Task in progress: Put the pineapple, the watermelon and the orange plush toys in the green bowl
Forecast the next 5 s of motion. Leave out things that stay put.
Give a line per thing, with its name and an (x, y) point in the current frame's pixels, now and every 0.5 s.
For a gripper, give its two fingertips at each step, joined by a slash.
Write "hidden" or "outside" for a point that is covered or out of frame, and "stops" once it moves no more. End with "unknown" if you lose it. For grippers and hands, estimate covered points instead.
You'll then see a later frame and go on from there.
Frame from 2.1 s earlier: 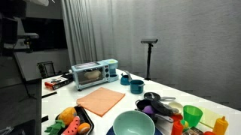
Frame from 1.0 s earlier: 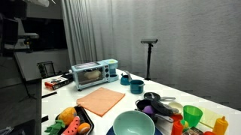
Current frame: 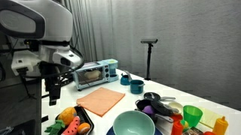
pineapple plush toy: (63, 120) (63, 120) (63, 120) (63, 120) (63, 120) (65, 119) (76, 108) (91, 98) (115, 97) (136, 103) (134, 113)
gripper: (52, 105)/(48, 92) (52, 108)/(48, 95) (67, 101)/(62, 91) (70, 108)/(61, 98) (72, 115)/(62, 107) (72, 118)/(65, 114) (81, 106)/(79, 105) (96, 90)/(94, 89) (118, 94)/(116, 92) (144, 99)/(142, 97) (139, 112)/(138, 110)

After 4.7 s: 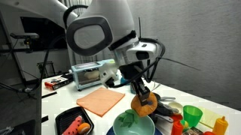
pineapple plush toy: (140, 108) (128, 118) (122, 115) (128, 125) stops
watermelon slice plush toy: (73, 127) (73, 127) (73, 127) (73, 127) (73, 127) (73, 127) (73, 127) (73, 127) (74, 126) (85, 110) (107, 98)
orange fruit plush toy: (84, 129) (84, 129) (84, 129) (84, 129) (84, 129) (84, 129) (84, 129) (84, 129) (84, 129) (82, 128) (72, 130)
pale green bowl: (134, 126) (133, 126) (128, 123) stops
gripper: (144, 105)/(143, 103) (132, 116)/(130, 113) (125, 110)/(118, 102) (106, 100)/(97, 93) (88, 111)/(77, 104) (79, 123)/(67, 114) (81, 123)/(67, 116) (79, 125)/(69, 121) (77, 123)/(75, 122) (91, 105)/(90, 104) (112, 91)/(111, 91)

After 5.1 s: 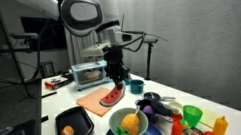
watermelon slice plush toy: (114, 96) (131, 103) (126, 114) (118, 113) (116, 112) (116, 112) (116, 112) (117, 113) (116, 113) stops
gripper: (120, 90)/(119, 89) (138, 99)/(137, 98) (134, 111)/(132, 108) (119, 110)/(111, 103) (102, 109)/(92, 103) (85, 118)/(75, 111) (77, 126)/(67, 118) (72, 133)/(62, 123) outside/(58, 130) outside outside

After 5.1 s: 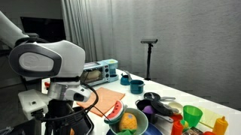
gripper: outside outside/(52, 133) outside/(54, 132) outside/(54, 132) outside/(59, 129) outside/(55, 131) outside/(56, 132) stops

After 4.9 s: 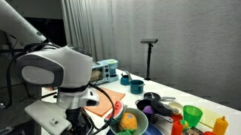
orange fruit plush toy: hidden (68, 132) (68, 132) (68, 132) (68, 132) (68, 132) (69, 132) (76, 122) (95, 102) (117, 99) (128, 113)
gripper: outside/(58, 133) outside/(57, 128) outside/(59, 123) outside/(58, 124) outside/(58, 125) outside/(59, 128) (71, 133)/(65, 131) (76, 123)/(74, 122) (96, 100)/(94, 99) (119, 95)/(116, 94) (133, 116)/(130, 113)

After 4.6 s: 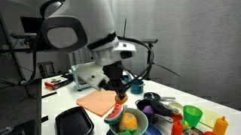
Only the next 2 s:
orange fruit plush toy: (121, 98) (130, 117) (135, 128) stops
gripper: (122, 99)/(120, 97) (136, 120)/(130, 115) (135, 124)/(122, 110) (117, 116)/(103, 102) (98, 108)/(83, 97)

